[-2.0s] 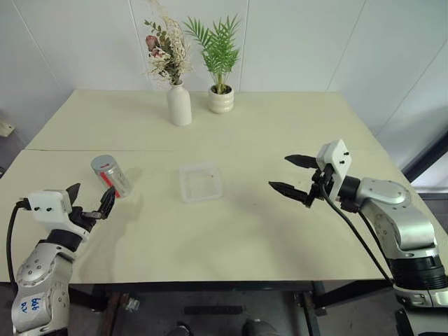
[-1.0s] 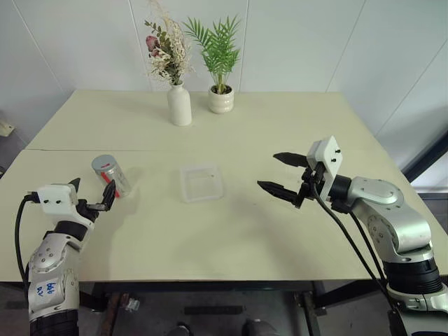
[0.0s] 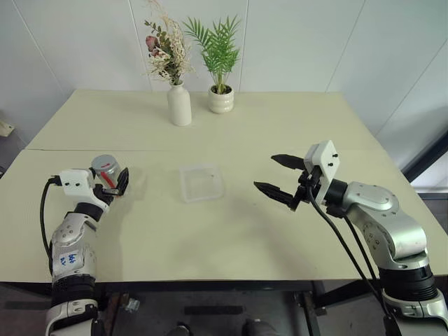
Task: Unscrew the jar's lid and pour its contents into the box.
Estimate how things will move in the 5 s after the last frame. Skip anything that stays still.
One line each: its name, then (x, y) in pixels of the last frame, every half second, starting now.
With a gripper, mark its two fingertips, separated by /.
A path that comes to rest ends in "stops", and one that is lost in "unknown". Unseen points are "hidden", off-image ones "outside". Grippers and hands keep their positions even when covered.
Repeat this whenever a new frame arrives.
silver jar with red stripe: (113, 178) (115, 176) (133, 164) (178, 157) (202, 183) (209, 191) (215, 195) (217, 196) (218, 191) (219, 194) (221, 202)
grey lid with red arrow: (104, 163) (105, 160) (125, 147) (172, 137) (198, 164) (206, 172) (213, 178) (215, 180) (216, 173) (216, 175) (219, 183)
left gripper: (94, 167)/(127, 167) (100, 167)/(124, 168) (121, 153)/(143, 157) (170, 142)/(188, 153) (194, 168)/(211, 182) (202, 176)/(218, 192) (207, 180)/(223, 197) (209, 181)/(225, 200) (211, 176)/(226, 195) (212, 178)/(227, 198) (215, 184)/(229, 206)
right gripper: (271, 157)/(253, 182) (271, 154)/(253, 179) (271, 142)/(251, 167) (260, 132)/(238, 157) (227, 135)/(206, 165) (202, 155)/(184, 190) (208, 156)/(189, 186) (206, 153)/(188, 185) (206, 154)/(190, 185) (203, 161)/(194, 184) (203, 171)/(197, 195)

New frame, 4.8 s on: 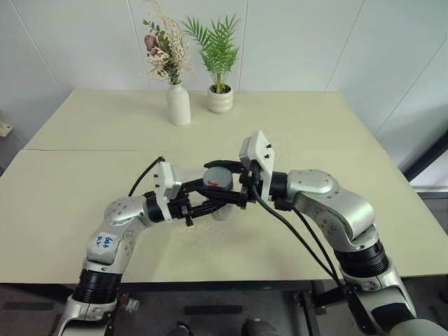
silver jar with red stripe: (220, 197) (222, 208) (219, 205) (217, 203) (220, 201) (223, 200) (220, 196) (214, 194) (217, 194) (220, 195) (222, 195)
grey lid with red arrow: (218, 178) (221, 190) (219, 187) (216, 186) (220, 184) (223, 182) (219, 178) (213, 176) (216, 177) (219, 177) (221, 176)
left gripper: (213, 181)/(227, 201) (218, 189)/(231, 213) (215, 187)/(228, 211) (214, 186)/(225, 209) (216, 184)/(229, 207) (218, 183)/(231, 204) (215, 179)/(228, 200) (209, 178)/(224, 197) (212, 178)/(226, 198) (215, 178)/(229, 199) (217, 178)/(231, 200)
right gripper: (203, 165)/(195, 189) (203, 178)/(200, 205) (201, 172)/(198, 205) (199, 163)/(195, 202) (201, 161)/(195, 197) (202, 162)/(195, 195) (209, 158)/(202, 190) (228, 154)/(220, 187) (219, 154)/(212, 187) (211, 154)/(203, 188) (205, 154)/(199, 188)

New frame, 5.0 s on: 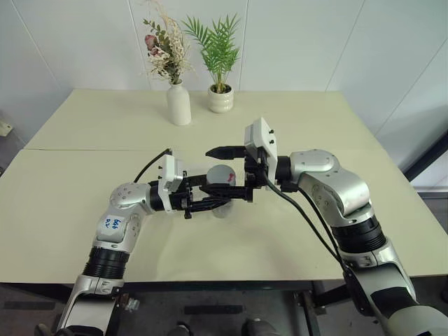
right gripper: (205, 154)/(199, 188) (221, 155)/(214, 188) (241, 155)/(232, 188) (209, 153)/(203, 190) (202, 155)/(195, 190) (209, 153)/(203, 188) (224, 153)/(218, 188) (237, 158)/(229, 192) (231, 156)/(224, 192) (212, 154)/(205, 190) (205, 155)/(198, 189)

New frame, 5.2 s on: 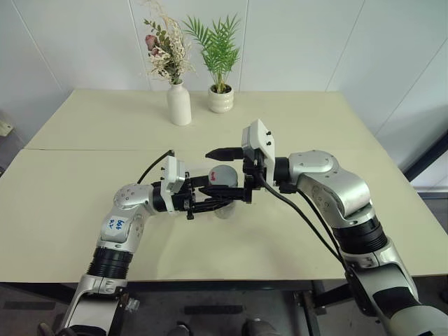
silver jar with red stripe: (224, 195) (223, 195) (224, 195) (224, 195) (224, 195) (224, 195) (224, 195) (220, 192) (190, 170) (165, 162) (139, 154)
grey lid with red arrow: (223, 177) (223, 175) (223, 176) (223, 176) (223, 176) (223, 176) (223, 168) (262, 143) (286, 190) (286, 199) (286, 208)
left gripper: (219, 179)/(234, 200) (219, 179)/(233, 200) (219, 179)/(234, 200) (219, 179)/(234, 200) (219, 179)/(234, 200) (219, 179)/(234, 199) (219, 178)/(234, 199) (215, 177)/(230, 197) (184, 158)/(200, 173) (158, 151)/(175, 164) (132, 144)/(150, 155)
right gripper: (205, 155)/(199, 189) (215, 153)/(208, 188) (217, 155)/(211, 189) (216, 152)/(209, 186) (216, 153)/(209, 188) (214, 160)/(209, 184) (214, 152)/(210, 176) (257, 127)/(248, 148) (285, 178)/(272, 191) (295, 181)/(276, 195) (305, 183)/(281, 200)

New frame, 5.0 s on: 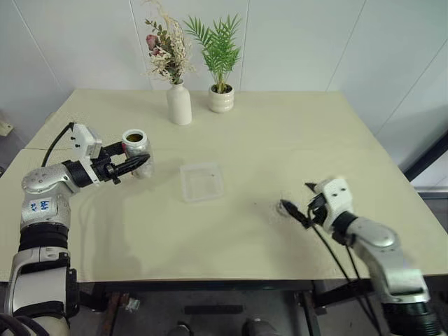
silver jar with red stripe: (139, 154) (167, 142) (181, 141) (201, 129) (199, 130) (208, 131) (212, 134) (215, 126) (216, 116) (180, 99) (153, 148)
left gripper: (132, 144)/(150, 155) (168, 132)/(178, 153) (183, 129)/(193, 137) (206, 128)/(215, 132) (203, 131)/(211, 135) (211, 136)/(220, 140) (214, 140)/(222, 146) (216, 132)/(225, 138) (217, 123)/(225, 128) (182, 97)/(194, 98) (145, 141)/(162, 144)
right gripper: (305, 183)/(281, 200) (286, 166)/(273, 198) (285, 167)/(272, 200) (288, 162)/(274, 194) (285, 161)/(272, 193) (285, 160)/(272, 191) (285, 160)/(272, 191) (283, 159)/(271, 190) (283, 158)/(270, 190) (280, 158)/(269, 190) (279, 158)/(269, 191)

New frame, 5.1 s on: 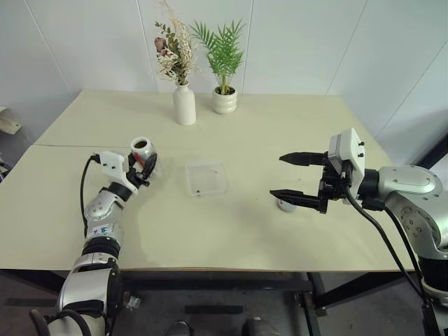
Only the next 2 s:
silver jar with red stripe: (147, 158) (155, 171) (155, 171) (153, 173) (153, 174)
left gripper: (137, 150)/(155, 153) (148, 160)/(165, 167) (146, 160)/(172, 176) (141, 174)/(159, 192) (137, 183)/(149, 204)

